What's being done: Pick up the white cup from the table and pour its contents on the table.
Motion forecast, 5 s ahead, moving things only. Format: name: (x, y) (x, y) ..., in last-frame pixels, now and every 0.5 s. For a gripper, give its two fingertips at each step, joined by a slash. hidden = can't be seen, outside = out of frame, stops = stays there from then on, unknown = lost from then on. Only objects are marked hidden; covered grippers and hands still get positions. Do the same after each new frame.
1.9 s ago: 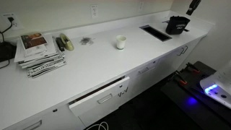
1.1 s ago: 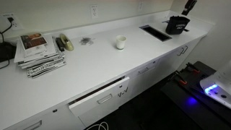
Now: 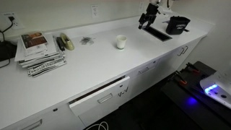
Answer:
white paper cup: (121, 42) (121, 42) (121, 42) (121, 42) (122, 42) (124, 42) (128, 40) (138, 36) (146, 34) (149, 34) (152, 35)
gripper: (146, 28)/(140, 29) (137, 32)/(129, 33) (130, 34)/(123, 35) (130, 36)/(123, 37) (130, 39)/(125, 41) (128, 42)/(127, 42) (128, 41)/(128, 41) (142, 33)/(142, 33) (149, 32)/(149, 32) (153, 31)/(153, 32) (154, 32)/(154, 32)

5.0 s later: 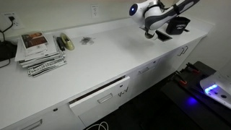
gripper: (154, 32)/(154, 32) (155, 30)/(155, 30) (155, 25)/(155, 25) (152, 26)/(152, 26) (150, 26)/(150, 27) (149, 27)/(149, 27) (149, 26)/(149, 27) (148, 25)/(148, 25) (148, 22)/(147, 22) (145, 19)/(145, 19) (140, 19)/(140, 19)

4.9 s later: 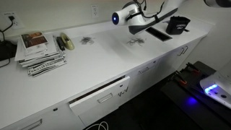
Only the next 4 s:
white paper cup: hidden (132, 23) (127, 29) (124, 37) (124, 41) (124, 45) (124, 48) stops
gripper: (142, 19)/(141, 19) (136, 20)/(136, 20) (128, 27)/(128, 27) (125, 35)/(125, 35) (124, 42)/(124, 42) (124, 45)/(124, 45) (124, 47)/(124, 48) (124, 42)/(124, 47) (125, 31)/(124, 38)

